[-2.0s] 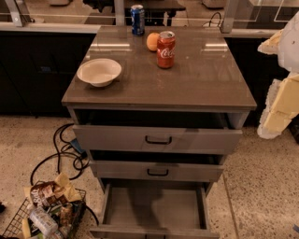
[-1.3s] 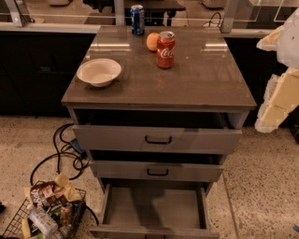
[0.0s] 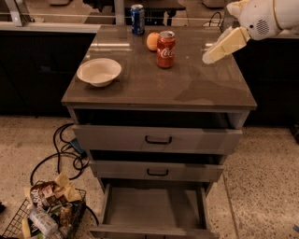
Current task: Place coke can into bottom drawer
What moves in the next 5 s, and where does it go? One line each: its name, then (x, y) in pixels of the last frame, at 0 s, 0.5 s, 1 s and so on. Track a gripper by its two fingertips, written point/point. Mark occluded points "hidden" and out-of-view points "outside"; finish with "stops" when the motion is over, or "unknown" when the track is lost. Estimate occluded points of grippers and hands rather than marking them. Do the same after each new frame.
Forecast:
robot gripper: (206, 59)/(229, 7) (196, 53)/(225, 9) (192, 51)/(223, 10) (185, 51)/(216, 13) (176, 51)/(208, 18) (171, 53)/(201, 24) (164, 56)/(192, 30) (160, 56)/(184, 35) (159, 50)/(169, 41) stops

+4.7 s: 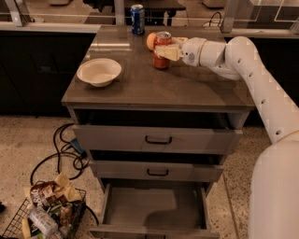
red coke can: (163, 50) (166, 49) (176, 44) (191, 40) (209, 47) (224, 66) (224, 98) (221, 119) (221, 140) (224, 168) (222, 179)
robot gripper: (156, 50)/(166, 42) (160, 49)/(170, 39) (170, 45)/(181, 35) (185, 41)/(197, 30) (203, 49)/(217, 35) (216, 70)/(233, 53) (217, 103)/(234, 83) (215, 124)/(231, 105) (216, 146)/(230, 127) (219, 174)/(231, 154) (218, 186)/(228, 166)

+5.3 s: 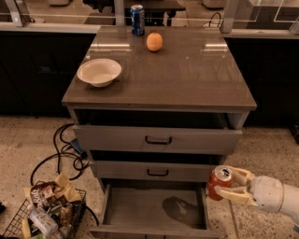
red coke can: (220, 183) (204, 192) (188, 200) (170, 207) (161, 205) (156, 202) (149, 198) (145, 203) (143, 208) (140, 208) (137, 206)
robot gripper: (216, 189)/(226, 169) (201, 198)/(208, 179) (186, 207)/(191, 188) (169, 213)/(173, 194) (160, 211)/(164, 193) (155, 208)/(160, 190) (148, 204)/(152, 186) (144, 209)/(148, 192) (142, 214)/(146, 197) (139, 214)/(143, 198) (136, 211)/(140, 196)

